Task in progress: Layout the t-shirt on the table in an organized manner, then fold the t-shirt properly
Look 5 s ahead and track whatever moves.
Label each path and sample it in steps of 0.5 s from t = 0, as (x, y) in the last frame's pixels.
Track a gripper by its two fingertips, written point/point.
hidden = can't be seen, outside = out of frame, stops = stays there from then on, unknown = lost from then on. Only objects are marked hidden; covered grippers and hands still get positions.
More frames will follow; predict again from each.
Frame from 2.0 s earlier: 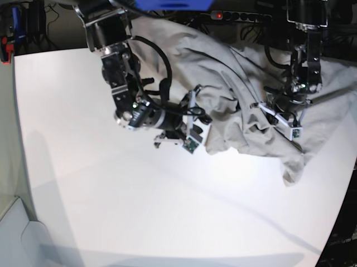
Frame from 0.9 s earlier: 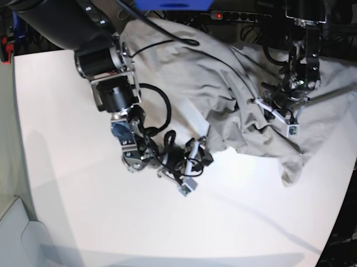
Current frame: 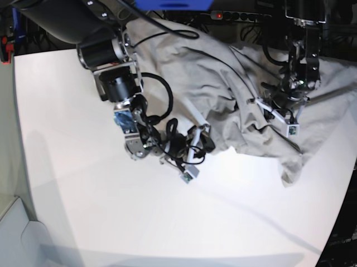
grey t-shirt: (251, 91) (251, 91) (233, 103) (225, 113) (220, 117) (222, 114) (222, 113) (225, 113) (254, 113) (261, 113) (261, 113)
robot's left gripper: (263, 112)/(263, 112) (263, 112)/(263, 112) (263, 112)/(263, 112) (260, 112)/(260, 112) (272, 108)/(272, 108) (272, 108)/(272, 108) (277, 140)/(277, 140) (223, 135)/(222, 135) (294, 123)/(294, 123) (287, 121)/(286, 121) (287, 121)/(287, 121)
robot's right gripper: (212, 148)/(204, 153) (210, 149)/(210, 150) (163, 202)/(163, 202) (150, 254)/(149, 254) (196, 218)/(196, 218) (208, 170)/(200, 175) (188, 175)/(174, 188) (130, 175)/(115, 187) (140, 166)/(125, 178) (169, 133)/(156, 145) (191, 117)/(179, 131)

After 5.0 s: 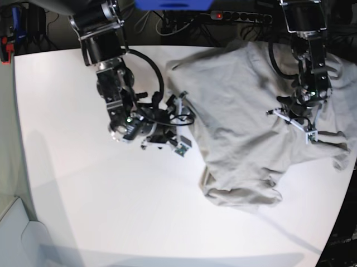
grey t-shirt: (261, 113) (267, 114) (268, 114) (261, 113) (262, 113) (263, 113) (264, 113) (263, 113) (262, 113) (261, 114) (254, 117)
robot's left gripper: (287, 121)/(287, 121) (287, 119)/(287, 119) (287, 119)/(287, 119) (292, 117)/(292, 117) stops
robot's right gripper: (191, 117)/(179, 131) (219, 87)/(211, 104) (212, 94)/(205, 112) (184, 165)/(171, 178) (210, 180)/(197, 189) (218, 147)/(206, 155) (233, 109)/(223, 123) (228, 124)/(218, 142) (221, 154)/(209, 166) (221, 139)/(209, 150) (219, 138)/(217, 139)

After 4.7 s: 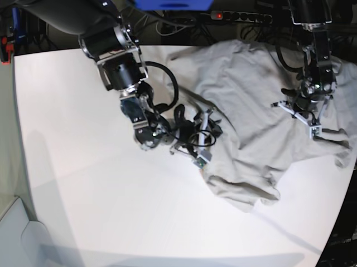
grey t-shirt: (261, 114) (249, 120) (210, 127) (197, 129) (204, 129) (210, 129) (214, 128) (227, 131) (234, 132) stops
robot's left gripper: (292, 116)/(292, 116) (291, 140)/(291, 140) (309, 133)/(309, 133) (282, 132)/(282, 132) (295, 136)/(295, 136) (307, 180)/(307, 180) (238, 136)/(238, 136) (250, 133)/(250, 133) (266, 137)/(266, 137) (263, 131)/(262, 131) (262, 129)/(262, 129)
robot's right gripper: (220, 132)/(213, 138) (202, 171)/(200, 172) (128, 202)/(126, 203) (108, 197)/(106, 198) (93, 187)/(82, 191) (82, 152)/(70, 155) (99, 124)/(85, 127) (102, 97)/(88, 100) (127, 84)/(114, 88) (131, 100)/(119, 103) (141, 99)/(129, 102)

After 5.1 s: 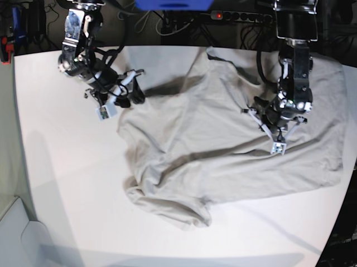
grey t-shirt: (235, 132) (235, 132) (242, 134) (247, 136) (248, 135) (248, 135) (248, 135) (248, 135) (249, 136) (248, 137) (245, 138)
robot's left gripper: (262, 129)/(262, 129) (262, 128)/(262, 128) (262, 126)/(261, 126) (261, 122)/(261, 122) (260, 117)/(260, 117) (262, 117)/(262, 117) (262, 119)/(262, 119) (262, 119)/(262, 119) (262, 120)/(262, 120) (261, 121)/(261, 121) (260, 126)/(260, 126)
robot's right gripper: (142, 99)/(130, 102) (140, 103)/(139, 104) (144, 135)/(143, 136) (207, 144)/(206, 146) (219, 138)/(214, 148) (179, 151)/(167, 165) (176, 122)/(165, 133) (187, 120)/(176, 132) (192, 115)/(184, 123) (185, 146)/(184, 147) (137, 168)/(136, 169)

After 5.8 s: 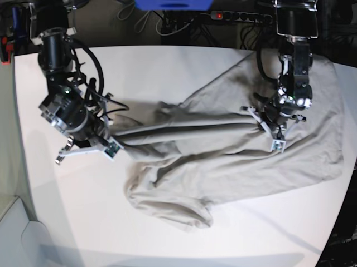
grey t-shirt: (240, 141) (233, 137) (233, 137) (252, 141) (267, 144) (267, 143) (266, 142) (264, 141) (264, 140) (231, 135) (203, 131)
robot's left gripper: (261, 128)/(261, 128) (263, 136)/(263, 136) (246, 157)/(246, 157) (271, 169)/(271, 169) (272, 185)/(272, 185) (240, 134)/(239, 134) (218, 114)/(218, 114) (227, 118)/(226, 118) (278, 86)/(277, 86) (296, 77)/(296, 77) (297, 91)/(297, 91)
robot's right gripper: (98, 142)/(97, 143) (89, 123)/(78, 135) (80, 118)/(67, 129) (84, 108)/(71, 119) (96, 109)/(83, 120) (104, 119)/(91, 131) (96, 131)/(83, 143) (125, 132)/(114, 146) (175, 154)/(175, 154) (135, 160)/(135, 160) (56, 155)/(56, 155)

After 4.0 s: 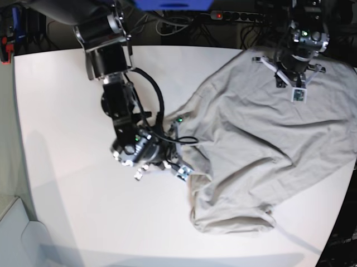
grey t-shirt: (264, 140) (231, 135) (203, 131) (200, 132) (214, 137) (220, 136) (226, 137) (230, 143) (231, 147) stops
robot's left gripper: (278, 86)/(277, 86) (296, 77)/(296, 77) (297, 91)/(297, 91) (266, 93)/(266, 93) (308, 124)/(308, 124) (308, 156)/(308, 156) (272, 94)/(272, 94) (285, 127)/(285, 127) (285, 162)/(285, 162) (283, 168)/(282, 168) (308, 131)/(308, 131)
robot's right gripper: (175, 154)/(175, 154) (135, 160)/(135, 160) (56, 155)/(56, 155) (69, 168)/(69, 169) (64, 153)/(64, 153) (64, 144)/(63, 145) (75, 149)/(75, 150) (99, 126)/(98, 126) (110, 95)/(110, 95) (124, 89)/(119, 93) (169, 75)/(159, 87)

